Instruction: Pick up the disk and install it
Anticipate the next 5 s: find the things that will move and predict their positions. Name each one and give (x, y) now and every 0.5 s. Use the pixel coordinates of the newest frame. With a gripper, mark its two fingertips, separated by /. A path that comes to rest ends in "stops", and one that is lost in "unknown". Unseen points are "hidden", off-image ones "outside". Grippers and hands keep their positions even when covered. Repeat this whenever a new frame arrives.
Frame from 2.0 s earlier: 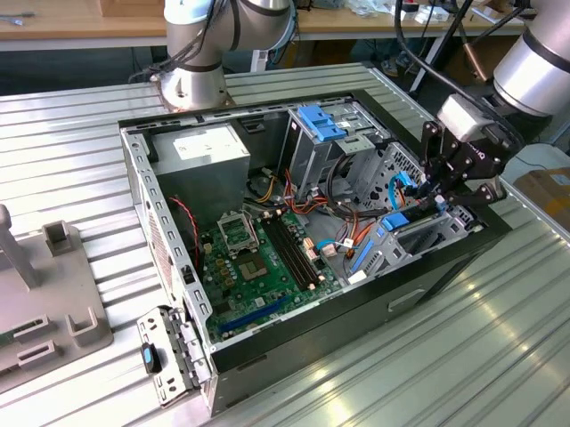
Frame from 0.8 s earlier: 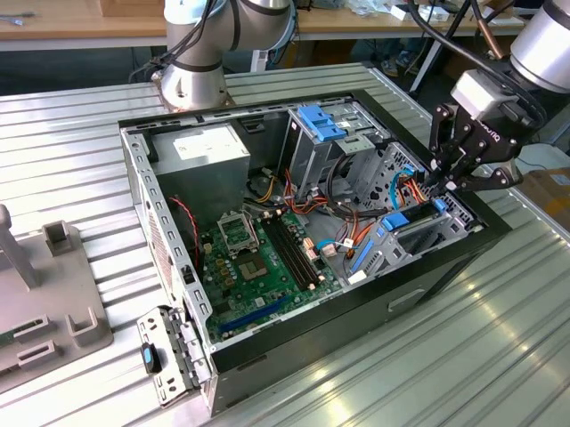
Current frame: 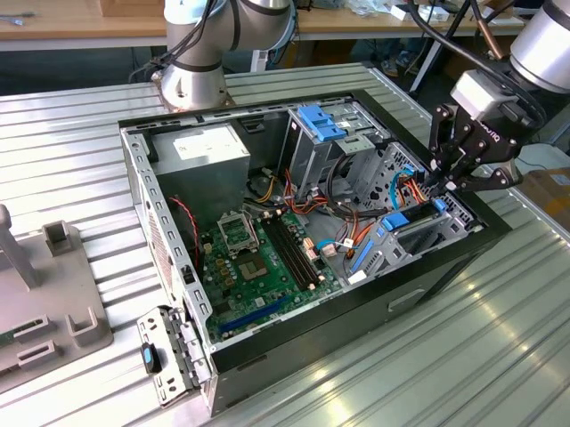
gripper: (433, 185)/(439, 193) (437, 189)/(443, 197) (439, 192)/(446, 200) (437, 191)/(443, 199) (429, 183)/(435, 191) (433, 178)/(439, 186) (431, 173)/(437, 181) (427, 177)/(433, 185) (423, 184)/(429, 192) stops

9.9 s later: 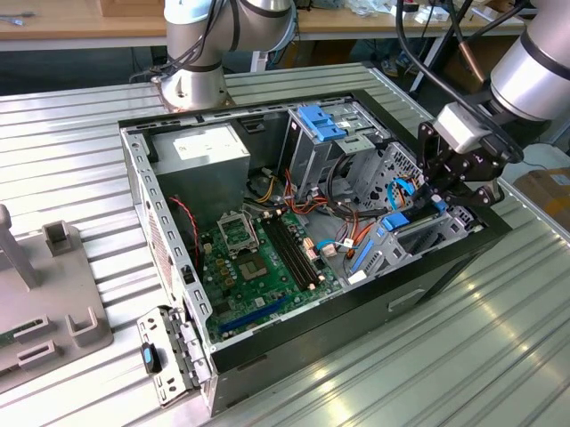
gripper: (422, 199)/(425, 202) (422, 199)/(425, 203) (422, 200)/(424, 204) (420, 202)/(423, 205) (420, 202)/(423, 206) (419, 205)/(422, 208) (419, 206)/(421, 209) (418, 207)/(420, 211) (417, 207)/(420, 211) (414, 203)/(424, 216) (413, 200)/(427, 218)

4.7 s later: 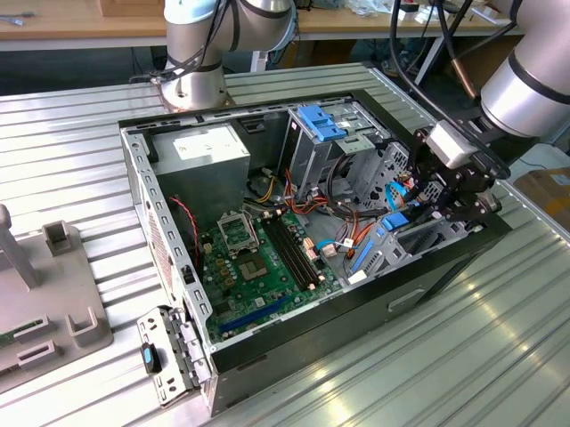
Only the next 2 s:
gripper: (412, 200)/(426, 218) (414, 197)/(428, 215) (420, 189)/(435, 207) (428, 178)/(443, 196) (429, 175)/(445, 194)

